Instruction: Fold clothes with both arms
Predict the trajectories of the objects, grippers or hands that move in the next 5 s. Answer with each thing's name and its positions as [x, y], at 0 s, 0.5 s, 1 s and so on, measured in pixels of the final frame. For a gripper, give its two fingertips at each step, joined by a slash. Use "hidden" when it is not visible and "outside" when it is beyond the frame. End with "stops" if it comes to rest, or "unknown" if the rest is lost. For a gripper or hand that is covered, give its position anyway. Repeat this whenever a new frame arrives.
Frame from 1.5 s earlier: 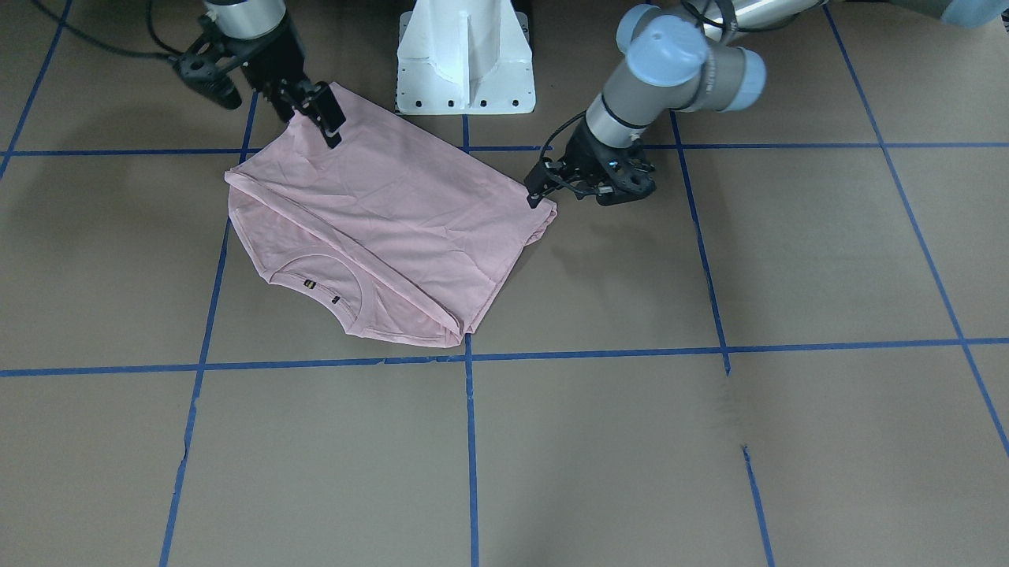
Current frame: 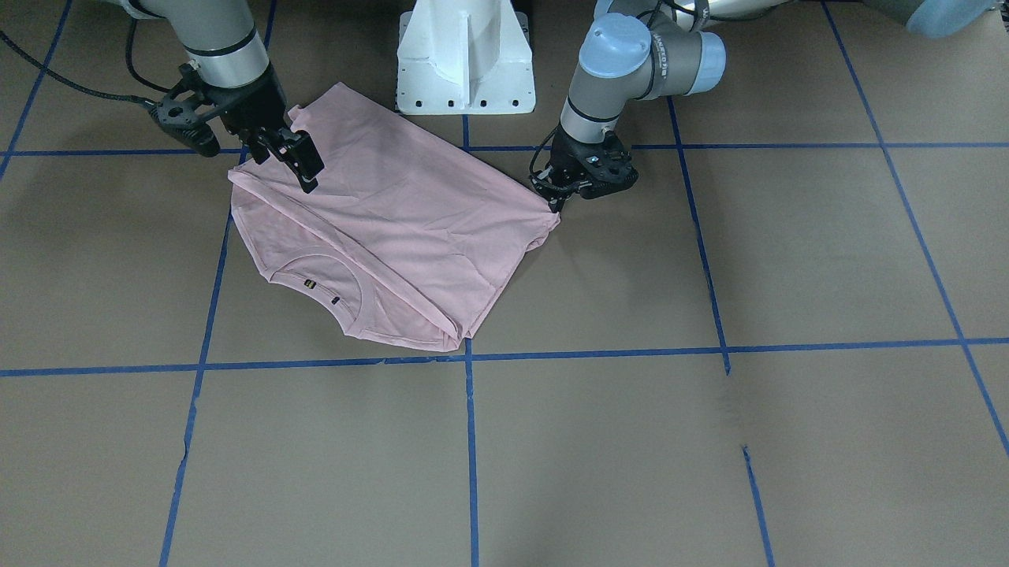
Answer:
pink T-shirt: [386, 225] [421, 258] [455, 292] [475, 310] stops
robot's left gripper: [554, 213]/[554, 213] [589, 252]/[589, 252] [607, 360]/[607, 360] [611, 423]/[610, 424] [632, 379]/[620, 382] [636, 367]/[622, 370] stops
robot's right gripper: [311, 190]/[266, 164] [310, 192]/[267, 165] [312, 195]/[270, 167] [334, 190]/[291, 164] [401, 178]/[356, 158] [423, 186]/[382, 166] [420, 192]/[384, 173] [418, 189]/[387, 173] [418, 186]/[390, 172] stops

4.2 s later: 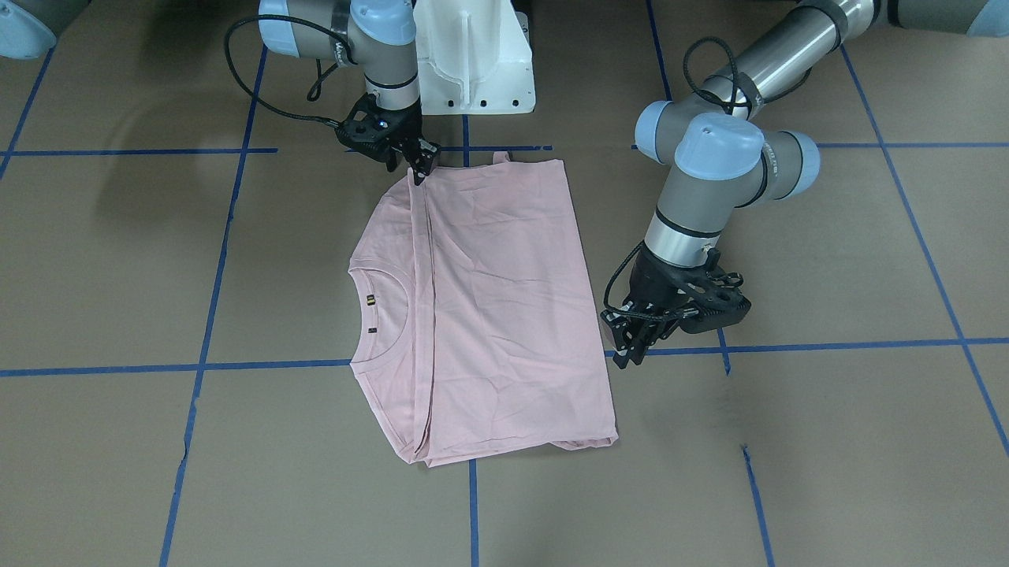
robot's left gripper: [633, 363]/[619, 367] [635, 363]/[621, 366] [635, 363]/[621, 366] [634, 362]/[620, 366] [635, 362]/[621, 366] [637, 361]/[623, 365] [618, 340]/[603, 344] [572, 226]/[558, 230] [569, 180]/[552, 187] [572, 170]/[556, 179] [568, 164]/[553, 172]
robot's right gripper: [419, 185]/[393, 173] [418, 183]/[395, 173] [419, 181]/[398, 173] [418, 182]/[399, 175] [419, 185]/[398, 177] [415, 183]/[413, 183] [424, 174]/[422, 173] [424, 169]/[422, 169] stops

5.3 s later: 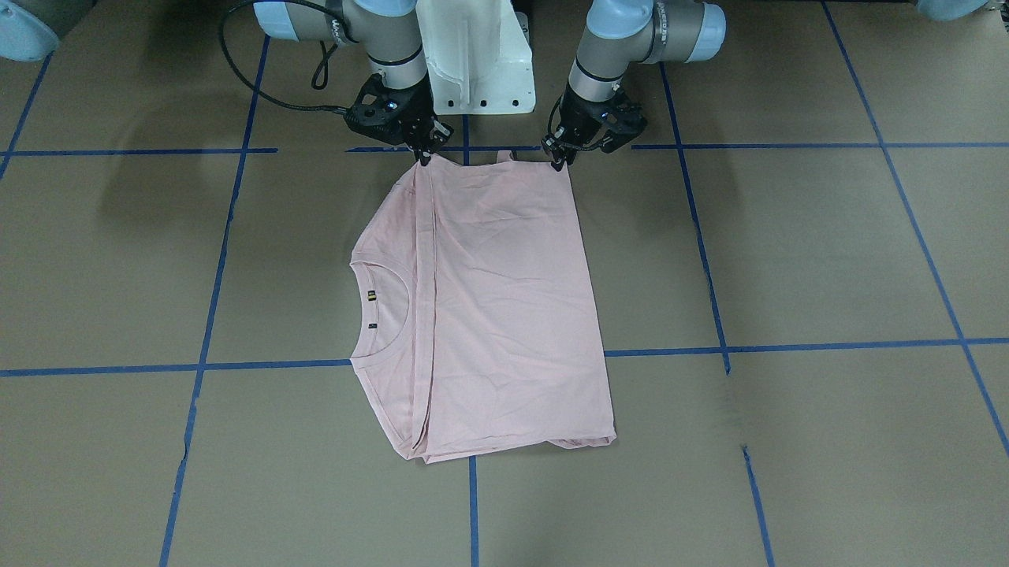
pink T-shirt: [482, 312] [474, 288] [468, 274] [467, 283] [470, 311] [471, 331] [468, 337] stops
robot's left gripper: [563, 166]/[556, 170] [558, 154]/[558, 154] [550, 126]/[549, 126] [547, 192]/[547, 192] [568, 284]/[568, 284] [579, 329]/[578, 329] [594, 387]/[591, 388] [633, 422]/[612, 429] [767, 417]/[744, 416] [993, 380]/[964, 372] outside
robot's right gripper: [424, 166]/[423, 165] [419, 157]/[418, 157] [411, 119]/[410, 119] [407, 176]/[406, 176] [421, 292]/[420, 291] [418, 369]/[417, 367] [418, 417]/[408, 403] [379, 474]/[343, 429] [185, 471]/[137, 440] outside outside

